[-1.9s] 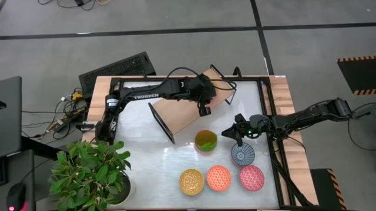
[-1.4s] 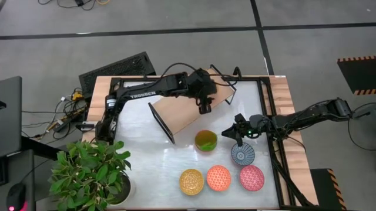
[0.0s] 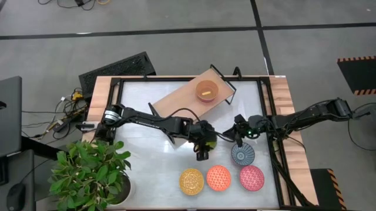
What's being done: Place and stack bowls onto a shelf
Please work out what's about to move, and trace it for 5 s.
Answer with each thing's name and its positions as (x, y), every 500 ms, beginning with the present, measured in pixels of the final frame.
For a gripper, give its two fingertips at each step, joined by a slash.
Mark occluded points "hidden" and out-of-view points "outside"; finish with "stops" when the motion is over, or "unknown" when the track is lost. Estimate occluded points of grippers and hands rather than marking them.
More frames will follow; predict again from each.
green bowl: (206, 141) (206, 141) (206, 141) (207, 139) (208, 136) (214, 125) (214, 110) (210, 94) (206, 83) (205, 85) (205, 88)
robot's left gripper: (213, 141)/(213, 148) (209, 143)/(209, 149) (208, 146)/(208, 149) (209, 147)/(209, 147) (211, 146)/(211, 146) (217, 140)/(217, 140) (216, 112)/(216, 112) (210, 93)/(210, 93) (208, 96)/(208, 96) (207, 97)/(207, 97) (207, 94)/(206, 100)

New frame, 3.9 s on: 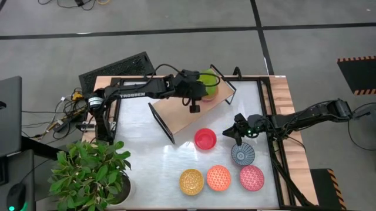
robot's left gripper: (208, 94)/(208, 94) (207, 97)/(207, 97) (207, 95)/(206, 99) (213, 108)/(212, 115) (212, 135)/(210, 141) (207, 147)/(205, 153) (205, 149)/(204, 154) (203, 144)/(201, 149) (204, 144)/(202, 150) (203, 147)/(202, 149) (205, 152)/(205, 152)

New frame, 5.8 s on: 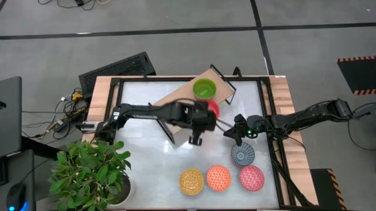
red bowl: (208, 110) (206, 79) (204, 82) (203, 86) stops
blue patterned bowl: (243, 154) (243, 154) (243, 154) (243, 154) (243, 154) (243, 154) (243, 154) (243, 154) (240, 154) (233, 155) (231, 155)
robot's left gripper: (206, 124)/(206, 124) (209, 92)/(209, 92) (206, 95)/(206, 95) (205, 94)/(205, 96) (211, 88)/(211, 95) (213, 99)/(213, 107) (213, 101)/(213, 109) (212, 102)/(212, 109) (211, 103)/(210, 110) (206, 105)/(205, 112) (204, 106)/(203, 113)
robot's right gripper: (223, 134)/(223, 133) (223, 134)/(223, 133) (223, 134)/(224, 132) (223, 133)/(224, 132) (225, 137)/(225, 136) (248, 138)/(248, 136) (250, 142)/(251, 141) (254, 147)/(255, 146) (254, 153)/(255, 152) (239, 152)/(240, 151) (237, 146)/(239, 146)

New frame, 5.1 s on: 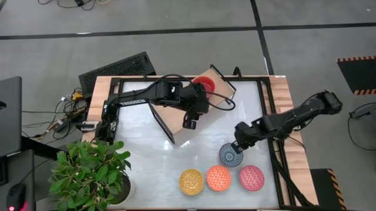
blue patterned bowl: (231, 155) (229, 155) (223, 154) (217, 154) (210, 153) (210, 153) (210, 153) (210, 145) (210, 136) (209, 127) (199, 119)
robot's left gripper: (204, 106)/(203, 113) (204, 103)/(203, 110) (204, 102)/(202, 109) (198, 123)/(195, 129) (205, 145)/(200, 150) (205, 154)/(200, 158) (205, 157)/(199, 160) (202, 154)/(201, 155) (203, 153)/(203, 154) (209, 143)/(209, 144) (190, 121)/(190, 121)
robot's right gripper: (239, 148)/(240, 147) (241, 157)/(242, 156) (221, 147)/(221, 146) (226, 130)/(227, 129) (237, 123)/(238, 122) stops

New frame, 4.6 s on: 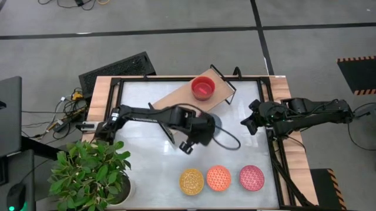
blue patterned bowl: (209, 125) (197, 118) (185, 111) (177, 107) (177, 107) (177, 107) (179, 108) hidden hidden hidden hidden
pink patterned bowl: (251, 178) (251, 178) (251, 178) (251, 178) (251, 178) (251, 178) (251, 178) (251, 178) (251, 178) (251, 178) (246, 169)
robot's left gripper: (204, 137)/(204, 137) (188, 119)/(188, 119) (186, 117)/(186, 117) (185, 117)/(186, 117) (184, 114)/(187, 118) (185, 116)/(187, 122) (189, 115)/(191, 122) (204, 126)/(204, 134) (201, 126)/(199, 134) (197, 126)/(196, 134) (195, 126)/(194, 134)
robot's right gripper: (240, 123)/(241, 123) (240, 123)/(241, 122) (240, 123)/(241, 122) (240, 123)/(241, 122) (240, 123)/(241, 122) (240, 123)/(241, 122) (240, 123)/(241, 122) (245, 138)/(246, 138) (246, 164)/(246, 164) (253, 171)/(253, 171) (251, 170)/(251, 170)

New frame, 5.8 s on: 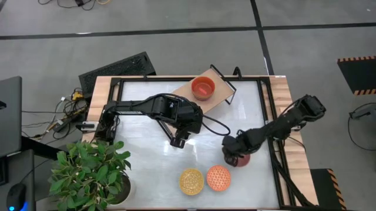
pink patterned bowl: (239, 155) (223, 145) (223, 145) (223, 145) (223, 145) (222, 144) (222, 143) (221, 142) stops
robot's left gripper: (193, 126)/(191, 133) (193, 125)/(191, 132) (207, 113)/(206, 121) (213, 118)/(214, 125) (216, 133)/(217, 140) (216, 137)/(217, 144) (216, 138)/(217, 142) (218, 137)/(218, 138) (217, 130)/(218, 137) (215, 137)/(215, 142) (213, 141)/(213, 141)
robot's right gripper: (230, 151)/(231, 151) (213, 146)/(213, 146) (224, 143)/(224, 142) (246, 142)/(246, 142) (244, 148)/(245, 148) (245, 154)/(245, 153) stops

